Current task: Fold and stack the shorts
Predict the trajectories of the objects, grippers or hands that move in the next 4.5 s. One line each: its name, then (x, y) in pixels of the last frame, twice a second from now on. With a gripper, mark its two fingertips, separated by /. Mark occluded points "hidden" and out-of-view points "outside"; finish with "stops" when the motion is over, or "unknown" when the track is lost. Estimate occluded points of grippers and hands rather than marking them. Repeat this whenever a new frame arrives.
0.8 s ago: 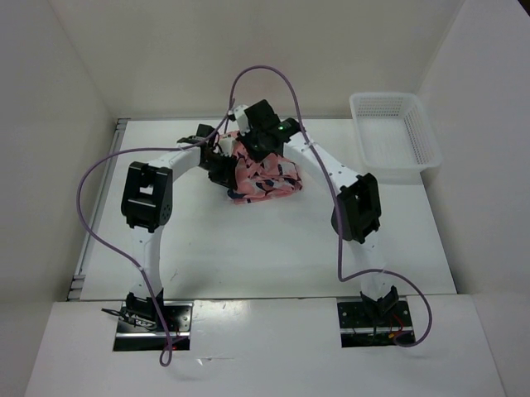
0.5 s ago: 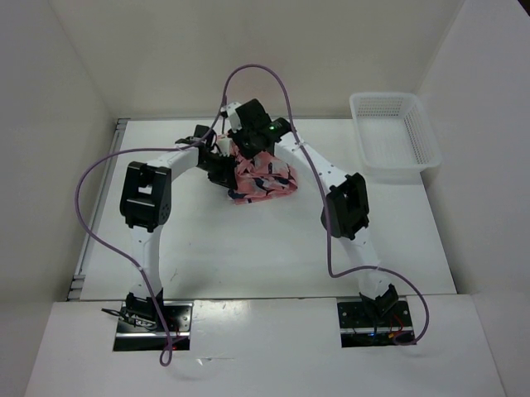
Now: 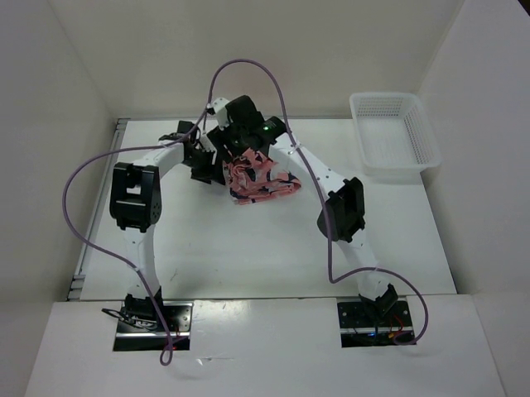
robot's left gripper: (211, 182)/(224, 183) (209, 145)/(231, 151) (235, 158)/(255, 167) (224, 157)/(239, 163) (210, 144)/(229, 150) (214, 140)/(235, 147) (217, 181)/(234, 188) (204, 171)/(226, 178) (120, 158)/(148, 155) (112, 189)/(142, 184)
robot's right gripper: (220, 157)/(233, 145) (281, 167)/(286, 163) (288, 167)/(290, 166) (281, 187)/(282, 187) (278, 193)/(279, 192) (273, 181)/(276, 179) (289, 194)/(293, 192) (291, 180)/(303, 173) (351, 130)/(372, 123) (369, 156)/(393, 150)

